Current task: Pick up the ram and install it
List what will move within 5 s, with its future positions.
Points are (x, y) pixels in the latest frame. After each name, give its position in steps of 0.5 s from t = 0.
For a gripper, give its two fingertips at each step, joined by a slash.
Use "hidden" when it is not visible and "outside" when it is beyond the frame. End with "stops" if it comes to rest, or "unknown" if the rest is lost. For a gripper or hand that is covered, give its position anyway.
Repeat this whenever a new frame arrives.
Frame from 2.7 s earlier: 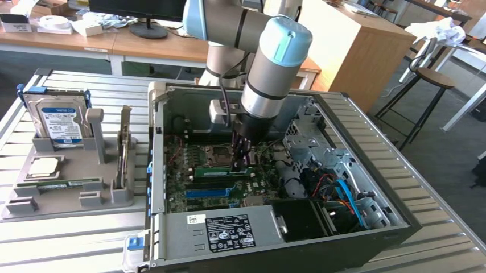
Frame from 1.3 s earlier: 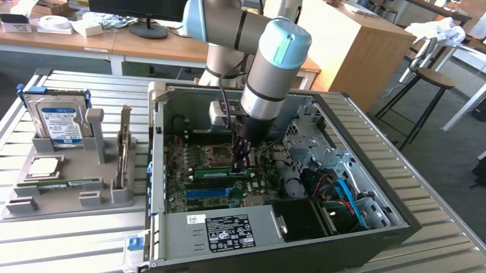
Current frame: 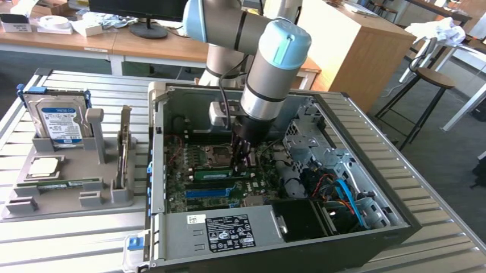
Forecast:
gripper: (233, 168)/(234, 173) (233, 167)/(235, 174) (234, 164)/(235, 171) (235, 158)/(237, 165) (237, 151)/(239, 158) (240, 144)/(242, 151) (241, 137)/(244, 144) (243, 132)/(245, 139) (244, 127)/(247, 134) (246, 123)/(248, 130) (246, 121)/(249, 128)

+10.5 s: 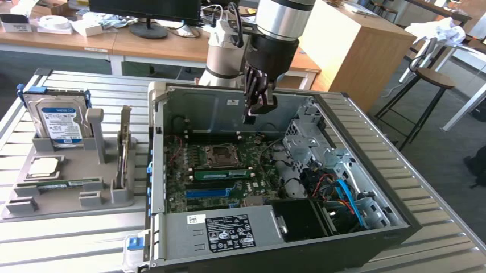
gripper: (247, 122)/(247, 122) (247, 122)/(247, 122) (247, 122)/(247, 122) (251, 122)/(251, 122) (256, 122)/(257, 122) (260, 122)/(260, 122) (260, 122)/(261, 122) (260, 123)/(260, 123) (260, 125)/(260, 125) (259, 127)/(259, 127) (258, 129)/(258, 129)

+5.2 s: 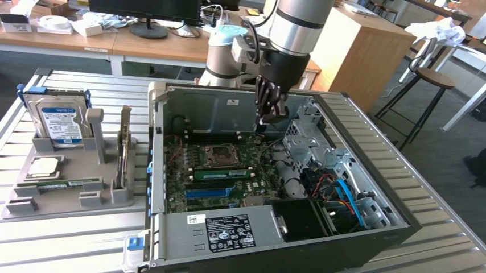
gripper: (258, 130)/(258, 130) (257, 131)/(258, 131) (257, 132)/(257, 132) (256, 134)/(257, 134) (256, 136)/(256, 136) (255, 138)/(255, 138) (254, 140)/(254, 140) (254, 142)/(254, 142) (253, 144)/(253, 144) stops

